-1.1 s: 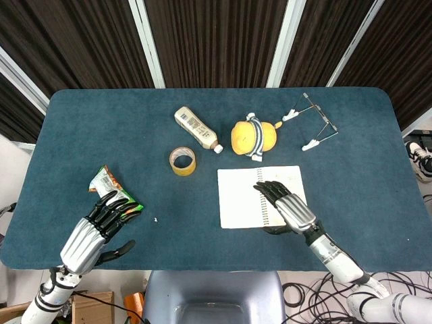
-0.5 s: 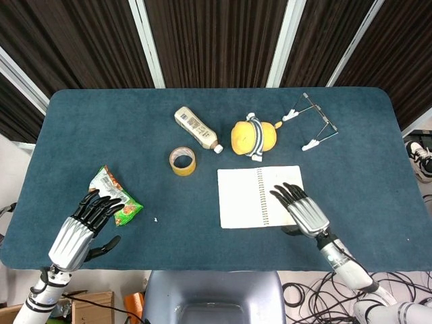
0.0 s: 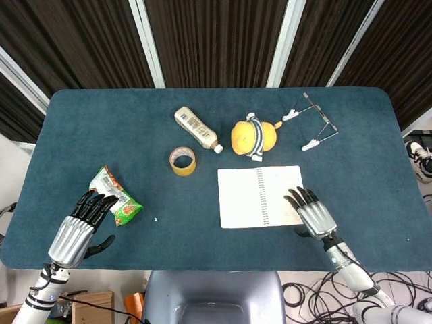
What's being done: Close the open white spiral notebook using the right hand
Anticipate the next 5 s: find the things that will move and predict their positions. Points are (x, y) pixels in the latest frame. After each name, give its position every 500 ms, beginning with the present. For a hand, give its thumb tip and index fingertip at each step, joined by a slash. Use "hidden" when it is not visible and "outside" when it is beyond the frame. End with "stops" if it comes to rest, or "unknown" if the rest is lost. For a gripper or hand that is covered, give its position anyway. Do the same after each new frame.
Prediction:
white spiral notebook: (262, 197) (262, 197) (261, 196) (260, 193) (258, 190) (259, 189) (267, 197) (251, 202) (244, 203) stops
left robot hand: (114, 236)/(118, 198) (113, 236)/(117, 198) (114, 236)/(118, 198) (113, 236)/(117, 198) (111, 236)/(113, 197) (109, 236)/(109, 197) (109, 237)/(109, 198) (110, 238)/(110, 199) (107, 238)/(106, 199) stops
right robot hand: (294, 229)/(283, 196) (293, 228)/(282, 195) (293, 225)/(283, 194) (291, 218)/(280, 190) (288, 210)/(279, 190) (287, 206)/(279, 194) (282, 210)/(272, 202) (253, 217)/(235, 221) (239, 218)/(217, 221) (254, 216)/(230, 206) (268, 217)/(248, 195)

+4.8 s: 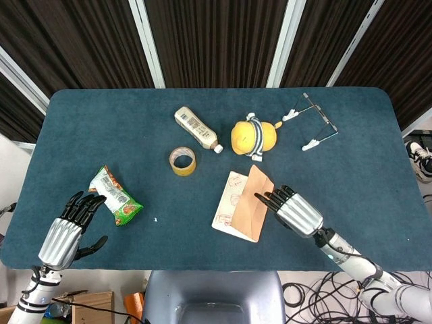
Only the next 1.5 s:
left robot hand: (107, 237)/(106, 198) (107, 237)/(106, 198) (102, 236)/(101, 197) (82, 234)/(80, 195)
right robot hand: (275, 215)/(254, 194) (260, 219)/(242, 196) (269, 215)/(254, 189) (310, 205)/(304, 168)

